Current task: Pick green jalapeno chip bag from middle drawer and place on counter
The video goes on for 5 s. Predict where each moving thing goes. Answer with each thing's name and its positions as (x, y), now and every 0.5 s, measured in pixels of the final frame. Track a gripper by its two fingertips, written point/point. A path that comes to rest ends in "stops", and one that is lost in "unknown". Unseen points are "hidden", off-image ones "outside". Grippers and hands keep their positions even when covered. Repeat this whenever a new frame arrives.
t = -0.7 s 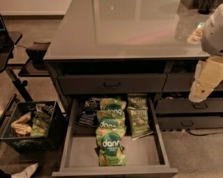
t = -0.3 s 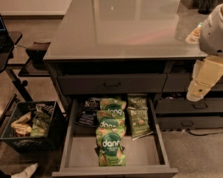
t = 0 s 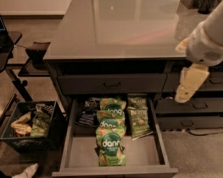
robot gripper: (178, 100)/(177, 49) (172, 100)/(169, 54) (168, 107)/(167, 64) (165, 118)/(168, 77) (160, 126)/(168, 87) (156, 130)/(167, 94) (152, 130)/(164, 96) (146, 130)/(160, 99) (144, 130)/(156, 100) (142, 131)/(155, 102) (140, 131)/(153, 104)

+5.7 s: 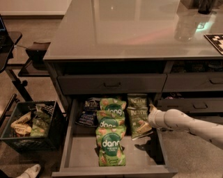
green jalapeno chip bag: (139, 123) (139, 123) (139, 123) (139, 123) (138, 124) (138, 124) (138, 124) (138, 124) (139, 123) (141, 119) (142, 113)
robot gripper: (138, 131)/(150, 105) (136, 130)/(148, 106) (134, 129)/(146, 106) (134, 128)/(144, 108) (134, 126)/(141, 111) (136, 122)/(138, 116) (136, 120)/(137, 118) (136, 120)/(137, 118) (138, 119)/(139, 116) (140, 114)/(141, 110) (142, 107)/(142, 103)

